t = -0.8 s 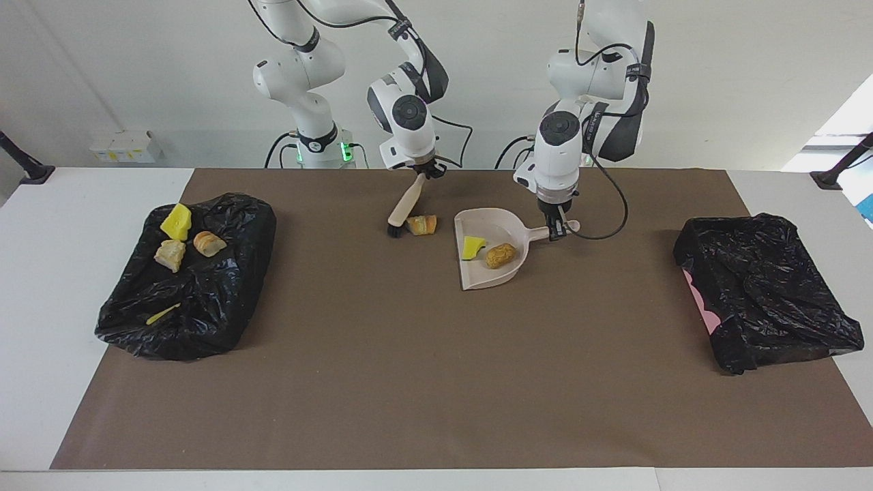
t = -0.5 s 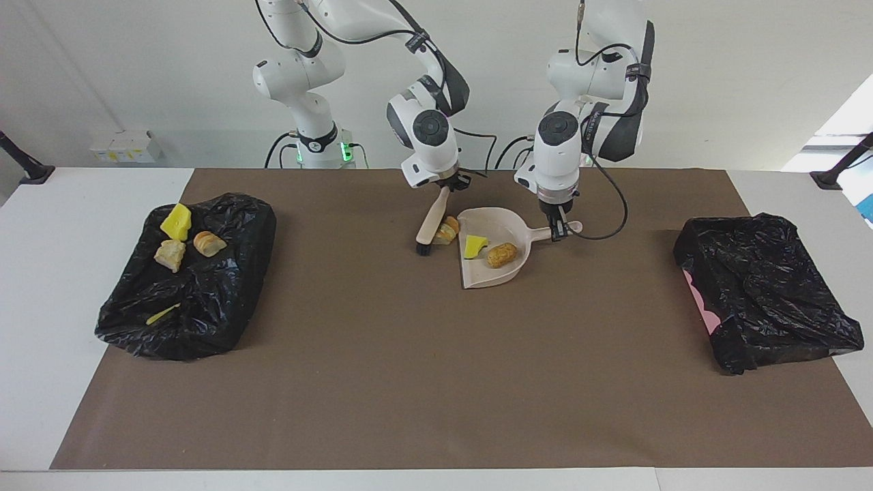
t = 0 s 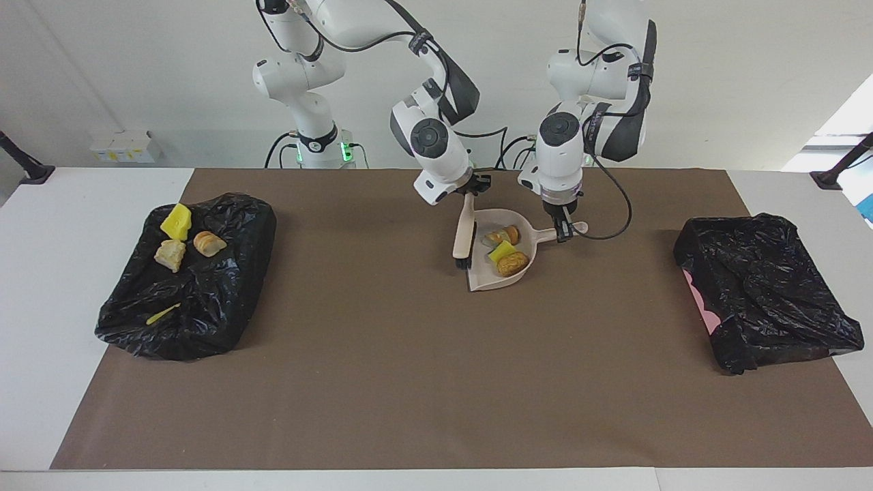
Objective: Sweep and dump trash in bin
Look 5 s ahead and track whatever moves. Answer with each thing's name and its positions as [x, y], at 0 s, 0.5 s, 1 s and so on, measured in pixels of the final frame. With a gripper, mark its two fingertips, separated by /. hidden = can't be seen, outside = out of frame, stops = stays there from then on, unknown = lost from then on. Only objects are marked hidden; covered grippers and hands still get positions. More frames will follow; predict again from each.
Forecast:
beige hand brush: [464, 230] [454, 228] [465, 210] [474, 200] [476, 198] stops
beige dustpan: [506, 248] [513, 254] [574, 265] [687, 255] [760, 255] [800, 258] [831, 254] [840, 238] [797, 235] [696, 261] [618, 288]
striped pastry piece: [505, 236] [510, 241] [568, 249] [673, 238] [743, 237] [769, 241] [772, 253] [768, 265] stops
yellow sponge piece: [501, 251] [511, 256] [576, 265] [691, 253] [765, 251] [785, 255] [785, 272] [779, 287] stops
golden brown bread roll: [511, 263] [522, 269] [591, 278] [714, 263] [789, 262] [809, 265] [783, 293] [761, 319] stops
robot's left gripper: [558, 232]/[561, 241] [567, 234]/[571, 244] [634, 234]/[642, 243] [741, 213]/[753, 221] [821, 209]/[835, 217] outside outside outside [859, 171]/outside [739, 200]/[754, 208] [627, 221]/[642, 225]
robot's right gripper: [466, 193]/[475, 193] [455, 190]/[464, 190] [456, 174]/[465, 174] [465, 169]/[474, 169] [467, 172]/[479, 172] [458, 164]/[492, 164] [404, 169]/[443, 170] [322, 189]/[366, 184] [246, 192]/[294, 192] [216, 171]/[267, 172] [204, 170]/[253, 175]

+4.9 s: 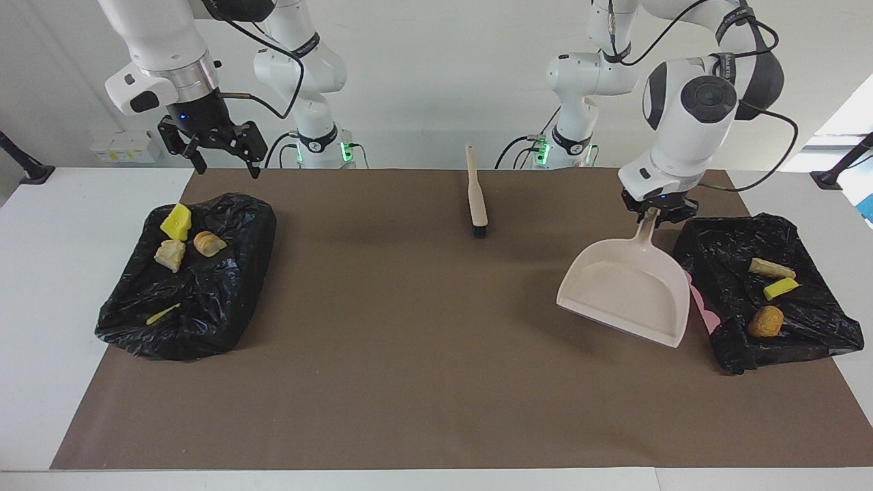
beige dustpan: [628, 285] [569, 305] [515, 323] [503, 324] [493, 321] [483, 316] stops
robot's left gripper: [642, 220]/[657, 224] [566, 232]/[580, 234] [504, 262]/[517, 263] [490, 264]/[502, 265] [477, 261]/[489, 261] [468, 258]/[488, 259] [492, 262]/[531, 262] [594, 223]/[638, 227] [663, 198]/[710, 200] [684, 175]/[733, 178] [679, 172]/[728, 176]

